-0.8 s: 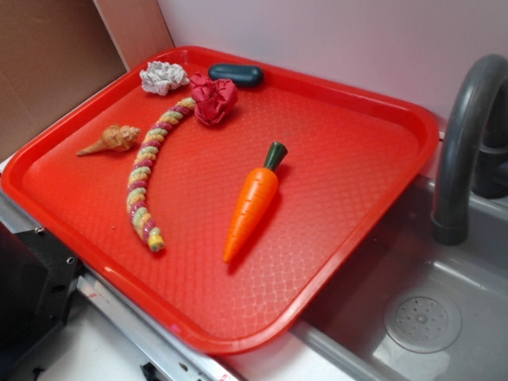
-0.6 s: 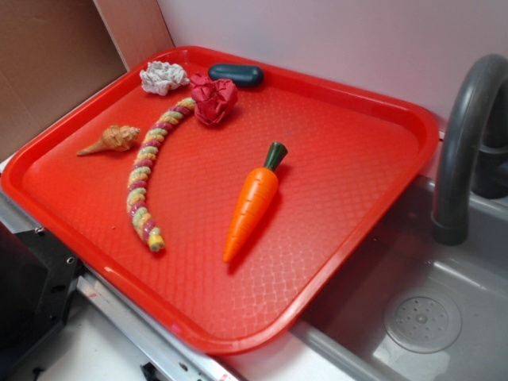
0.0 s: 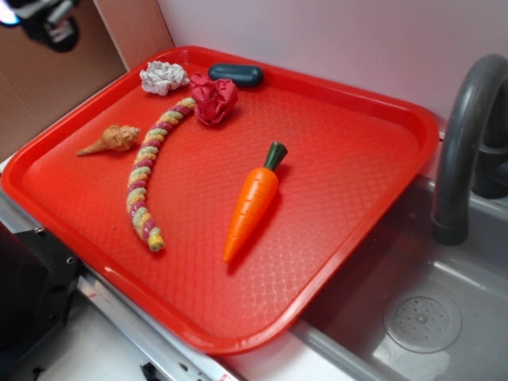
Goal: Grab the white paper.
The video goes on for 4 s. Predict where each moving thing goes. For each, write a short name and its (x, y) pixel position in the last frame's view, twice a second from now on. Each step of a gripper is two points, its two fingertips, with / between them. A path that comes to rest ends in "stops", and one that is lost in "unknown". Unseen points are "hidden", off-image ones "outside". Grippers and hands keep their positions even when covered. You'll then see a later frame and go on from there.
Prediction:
crumpled white paper: (164, 78) (164, 78) (164, 78) (164, 78) (165, 77) (165, 76) (160, 71) (129, 59) (98, 47)
crumpled red paper: (214, 98) (214, 98) (214, 98) (214, 98) (220, 97) (246, 100) (253, 100) stops
multicolored twisted rope: (143, 168) (143, 168) (143, 168) (143, 168) (143, 167) (147, 163) (153, 152) stops
robot's right gripper: (25, 17)/(68, 35) (90, 18)/(127, 47) (129, 28)/(151, 70) (143, 12)/(152, 57) (147, 57)/(142, 88) (159, 73)/(159, 104) (159, 64)/(168, 85) (151, 64)/(159, 73) (108, 47)/(122, 55)

